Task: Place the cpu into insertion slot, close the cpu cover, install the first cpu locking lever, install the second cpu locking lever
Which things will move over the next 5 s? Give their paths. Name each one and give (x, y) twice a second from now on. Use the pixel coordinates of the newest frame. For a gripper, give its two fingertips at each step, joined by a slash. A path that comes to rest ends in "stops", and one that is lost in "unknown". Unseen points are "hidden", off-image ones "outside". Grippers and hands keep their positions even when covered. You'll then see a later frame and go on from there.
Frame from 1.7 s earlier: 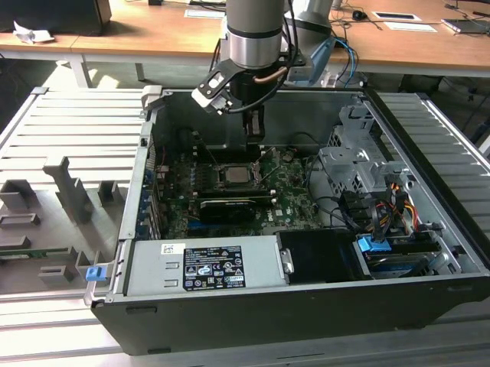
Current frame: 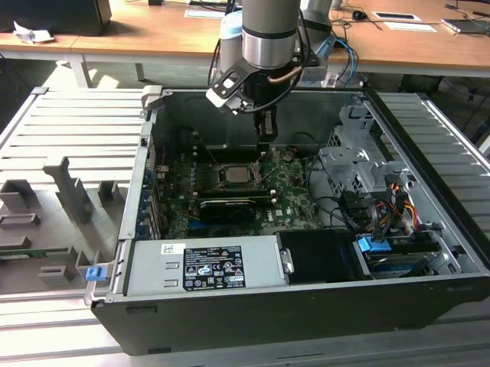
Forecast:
gripper: (262, 153)/(262, 152) (263, 152)/(263, 152) (266, 152)/(266, 152) (267, 152)/(267, 152) (269, 152)/(269, 152) (271, 152)/(271, 152) (272, 152)/(272, 152) stops

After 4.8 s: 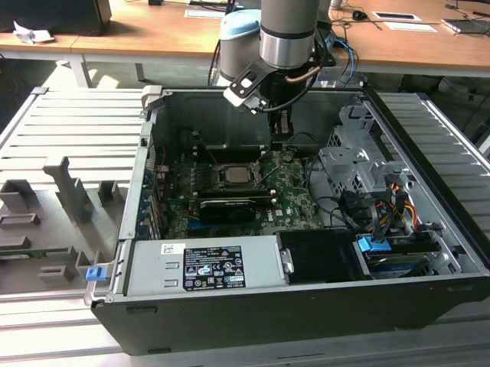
gripper: (275, 152)/(275, 151) (276, 151)/(276, 151) (277, 151)/(277, 151) (278, 151)/(278, 151) (281, 151)/(281, 151) (283, 151)/(283, 151) (285, 152)/(285, 152) (287, 155)/(287, 155) (284, 158)/(284, 158) (281, 158)/(281, 158) (277, 158)/(277, 158)

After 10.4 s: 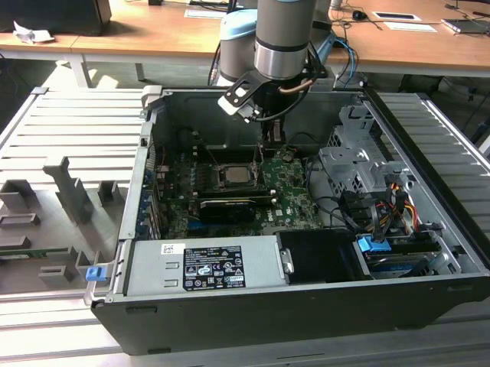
metal CPU socket cover: (257, 161) (257, 161) (257, 161) (257, 161) (252, 165) (245, 170) (239, 174) stops
gripper: (268, 158)/(268, 158) (267, 158)/(267, 158) (267, 158)/(267, 158) (266, 158)/(266, 158) (266, 158)/(266, 158) (265, 158)/(265, 158) (264, 158)/(264, 158) (263, 159)/(263, 158) (262, 159)/(262, 158) (259, 160)/(259, 159) (255, 160)/(255, 160)

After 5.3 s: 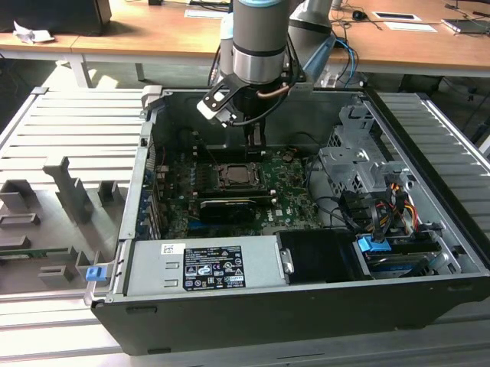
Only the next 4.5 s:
gripper: (252, 161)/(252, 161) (247, 163)/(247, 163) (239, 164)/(239, 164) (236, 164)/(236, 164) stops

